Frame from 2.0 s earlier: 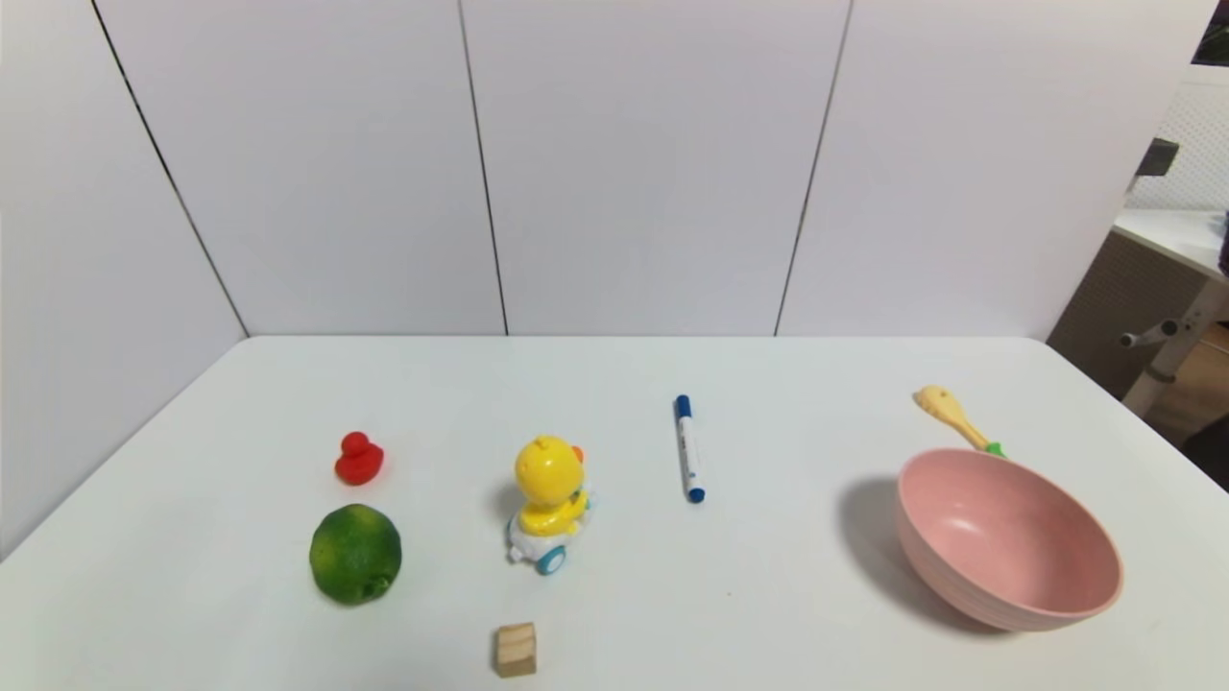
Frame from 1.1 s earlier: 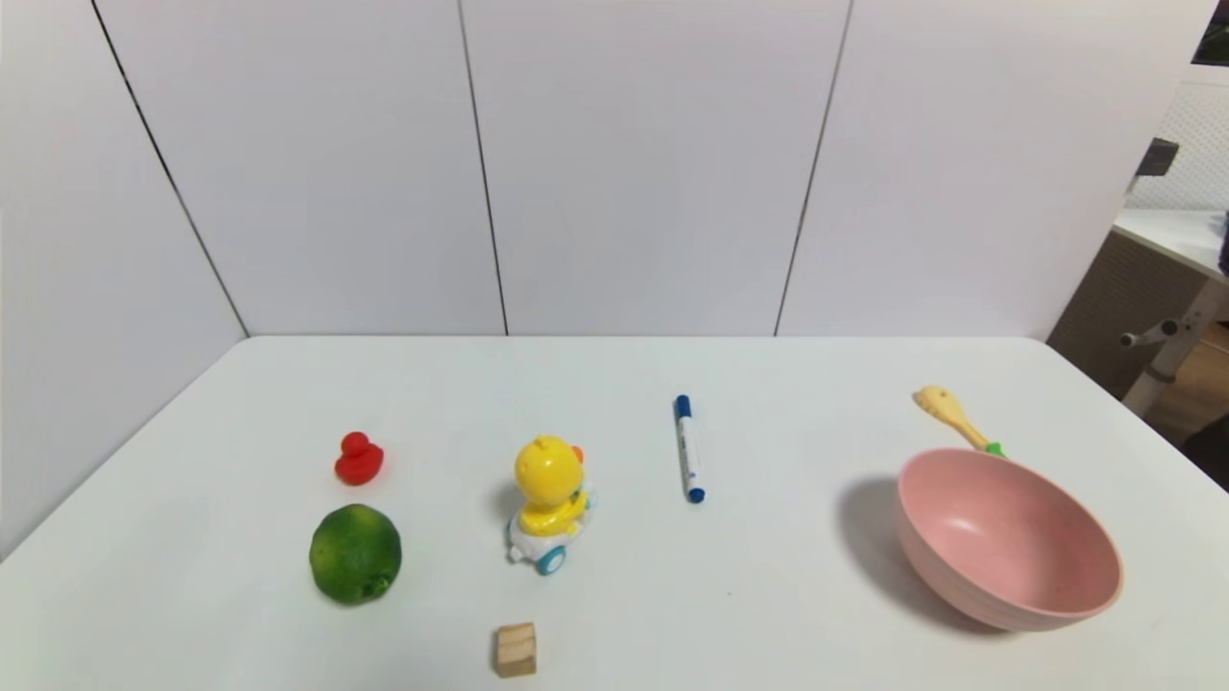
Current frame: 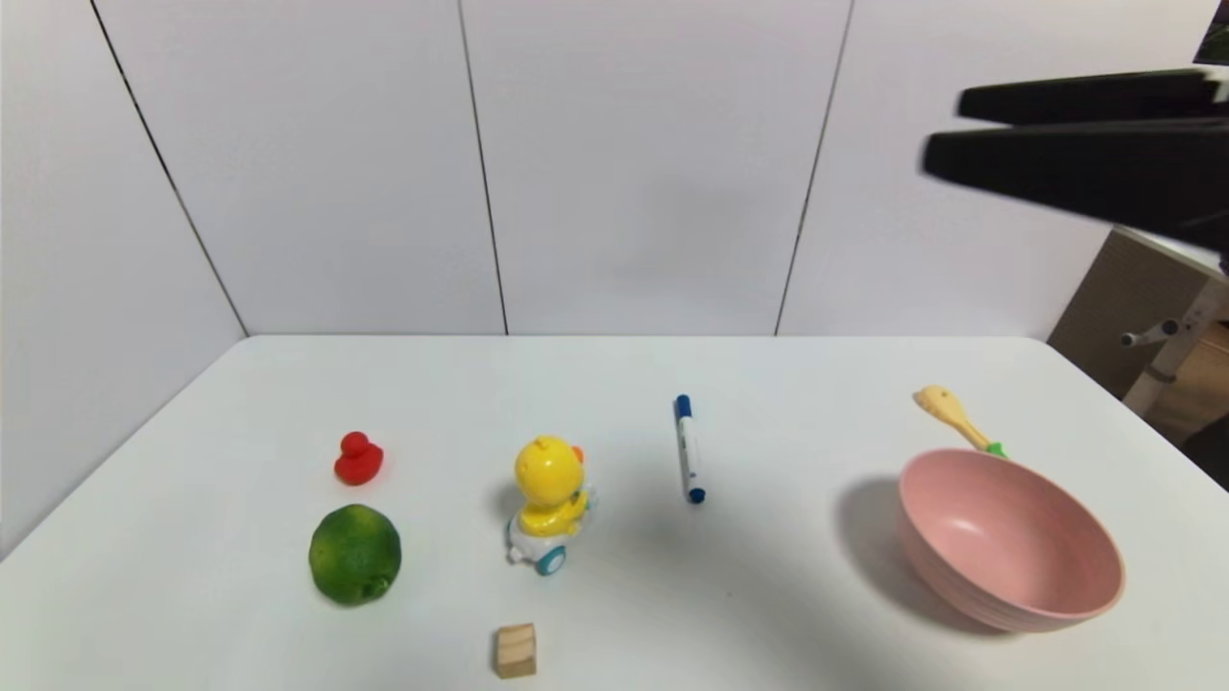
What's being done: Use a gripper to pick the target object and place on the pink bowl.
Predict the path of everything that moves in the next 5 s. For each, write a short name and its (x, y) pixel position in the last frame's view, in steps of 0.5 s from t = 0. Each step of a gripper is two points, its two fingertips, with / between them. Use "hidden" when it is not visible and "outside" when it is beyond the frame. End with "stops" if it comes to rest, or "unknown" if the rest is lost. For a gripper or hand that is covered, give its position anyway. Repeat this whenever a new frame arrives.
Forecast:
yellow duck toy on wheels: (549, 505) (549, 505) (549, 505) (550, 504) (563, 495) (563, 495) (563, 495) (563, 493) (563, 489) (561, 484) (559, 475)
robot's right gripper: (882, 136)/(934, 88) (466, 420)/(559, 323) (437, 498)/(513, 414) (485, 454)/(554, 390) (501, 486)/(564, 414) (511, 507)/(571, 434) (508, 505)/(570, 435) (499, 479)/(565, 417) (507, 496)/(572, 432) (508, 493)/(573, 430) (522, 477)/(562, 439)

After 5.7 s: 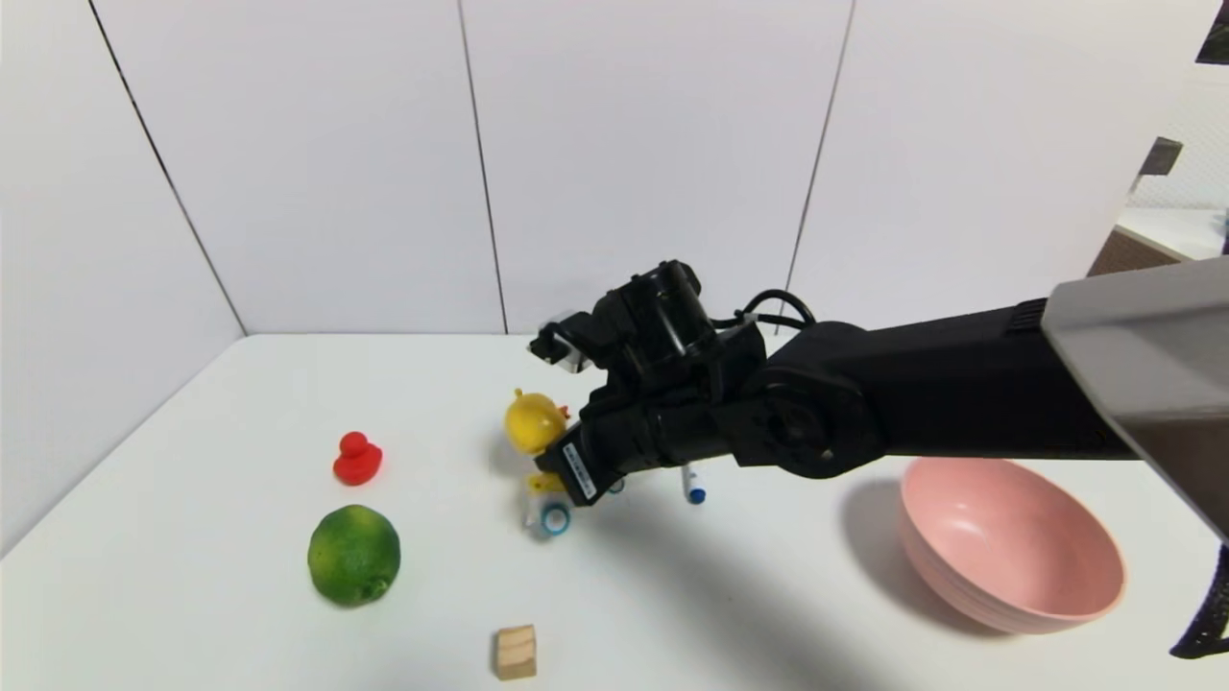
yellow duck toy on wheels: (555, 464) (586, 362) (742, 262) (908, 313) (1041, 457) (1032, 462) (1007, 496) (1000, 525) stops
robot's right gripper: (535, 452)/(552, 438) (553, 354)/(571, 344) (698, 225)/(717, 219) (962, 262)/(977, 256) (1037, 443)/(1054, 434) (1025, 452)/(1042, 443) (1012, 480)/(1044, 464) (1029, 456)/(1098, 428) (1126, 488)/(1221, 439) outside outside

